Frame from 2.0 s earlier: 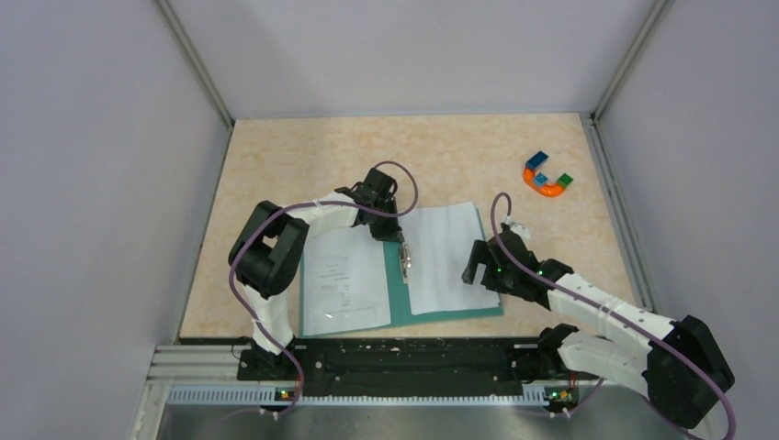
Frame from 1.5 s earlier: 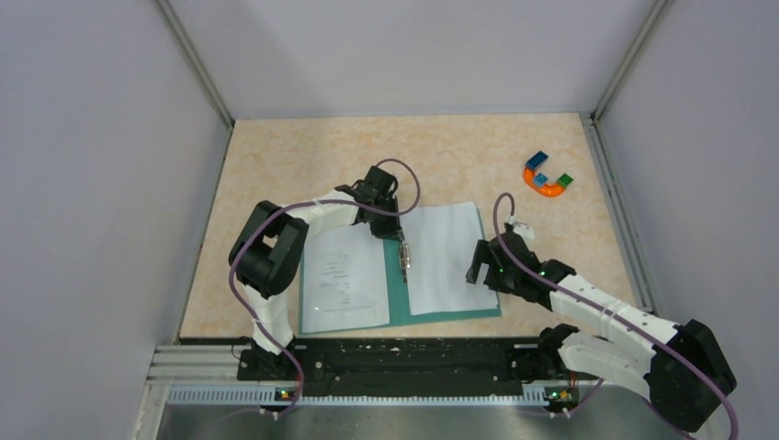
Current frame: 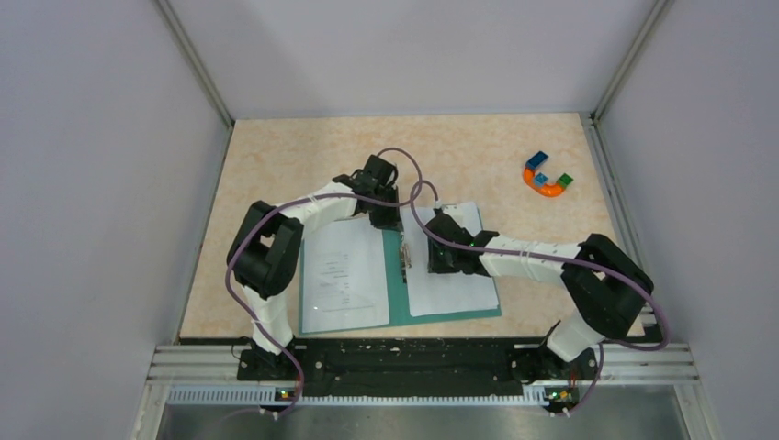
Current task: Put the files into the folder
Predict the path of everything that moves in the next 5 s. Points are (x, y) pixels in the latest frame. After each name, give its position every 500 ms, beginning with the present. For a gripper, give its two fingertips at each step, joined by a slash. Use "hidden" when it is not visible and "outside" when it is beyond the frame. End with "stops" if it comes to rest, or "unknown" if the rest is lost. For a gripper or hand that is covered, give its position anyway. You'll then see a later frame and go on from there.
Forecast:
robot's left gripper: (400, 229)/(401, 228) (396, 222)/(397, 221) (400, 226)/(401, 226) (401, 233)/(401, 233) (402, 234)/(402, 234) (408, 244)/(408, 244) (407, 256)/(407, 256) (382, 224)/(385, 223) (342, 277)/(349, 273) (322, 278)/(334, 270) (314, 284)/(326, 276)
robot's right gripper: (429, 265)/(438, 265) (428, 267)/(437, 266) (427, 266)/(436, 266) (426, 265)/(434, 265) (424, 265)/(433, 265) (424, 264)/(432, 265) (423, 264)/(431, 265) (417, 260)/(430, 259) (395, 253)/(408, 248) (383, 263)/(392, 258) (389, 264)/(395, 261)

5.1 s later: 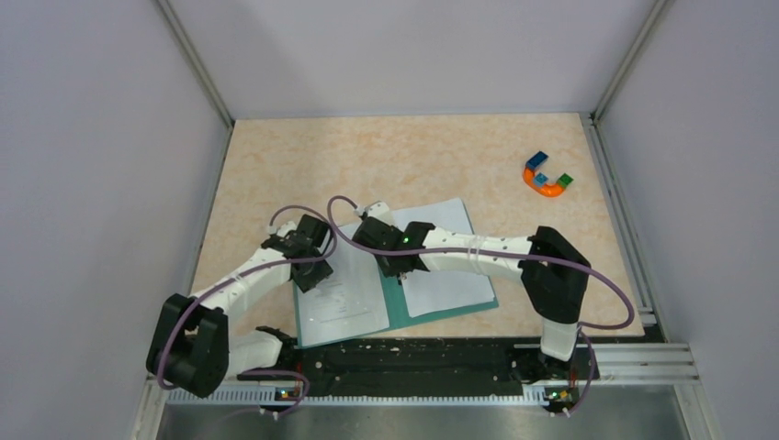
robot's left gripper: (313, 285)/(325, 277) (313, 287)/(324, 278) (314, 287)/(323, 279) (314, 287)/(323, 279) (314, 287)/(324, 279) (315, 287)/(324, 279) (316, 285)/(325, 277) (316, 285)/(327, 276) (313, 271)/(331, 258) (287, 262)/(307, 244) (286, 261)/(308, 243)
robot's right gripper: (389, 265)/(394, 263) (394, 270)/(396, 269) (401, 277)/(402, 277) (400, 280)/(402, 279) (401, 282)/(403, 281) (400, 282)/(401, 282) (400, 281)/(402, 281) (399, 279)/(404, 278) (390, 265)/(402, 261) (392, 266)/(404, 261) (398, 262)/(399, 262)

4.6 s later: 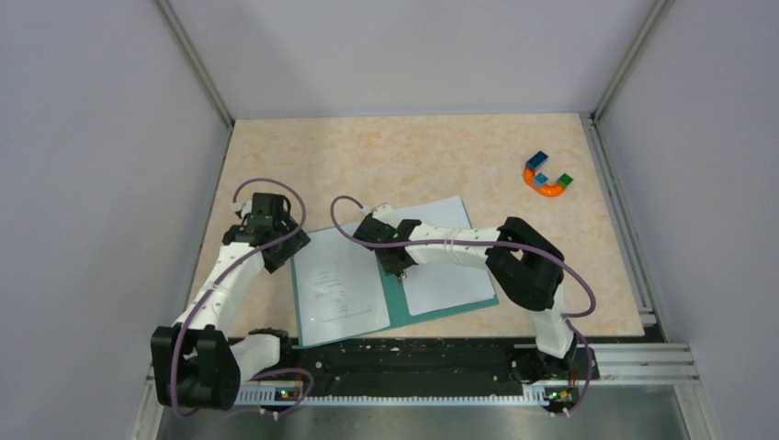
teal folder: (391, 271) (398, 267) (408, 262) (409, 261) (409, 261) (409, 261) (410, 261) (413, 258) (413, 245) (412, 234) (409, 234)
blank white paper sheets: (438, 256) (445, 250) (457, 247) (458, 246) (458, 246) (458, 245) (459, 244) (461, 241) (464, 231) (466, 222) (461, 226)
robot's left gripper: (283, 262)/(304, 244) (287, 261)/(309, 244) (283, 266)/(302, 248) (296, 274)/(309, 260) (296, 272)/(309, 258) (294, 266)/(307, 252) (293, 264)/(307, 250) (291, 265)/(306, 250) (294, 266)/(308, 251) (309, 263)/(320, 248) (326, 246)/(334, 232)
robot's right gripper: (394, 266)/(403, 262) (403, 260)/(404, 260) (417, 255)/(418, 255) (421, 235)/(421, 235) (408, 251)/(415, 248) (411, 257)/(422, 252) (417, 254)/(418, 254) (420, 249)/(421, 249) (423, 232)/(423, 232) (426, 219)/(427, 219) (423, 218)/(424, 218)

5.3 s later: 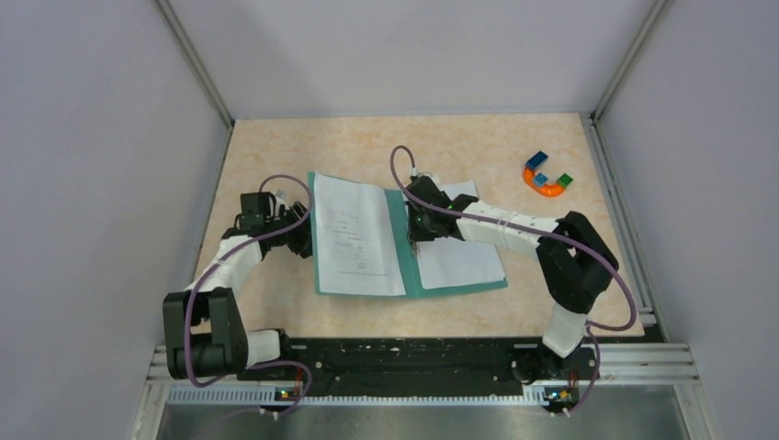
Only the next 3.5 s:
teal folder: (405, 238) (394, 240) (403, 243) (414, 245) (428, 246) (429, 252) stops
blank white paper sheets: (453, 236) (434, 243) (429, 247) (430, 248) (430, 248) hidden hidden hidden
robot's left gripper: (330, 244)/(337, 231) (334, 238)/(342, 226) (346, 230)/(355, 220) (373, 226)/(384, 218) (406, 239)/(418, 233) (398, 237)/(415, 230) (347, 210)/(380, 204) (330, 213)/(364, 208)
robot's right gripper: (410, 237)/(411, 237) (385, 248)/(386, 248) (374, 238)/(387, 240) (416, 204)/(438, 208) (463, 204)/(493, 210) (455, 218)/(490, 224) (446, 212)/(481, 218) (443, 205)/(478, 213)

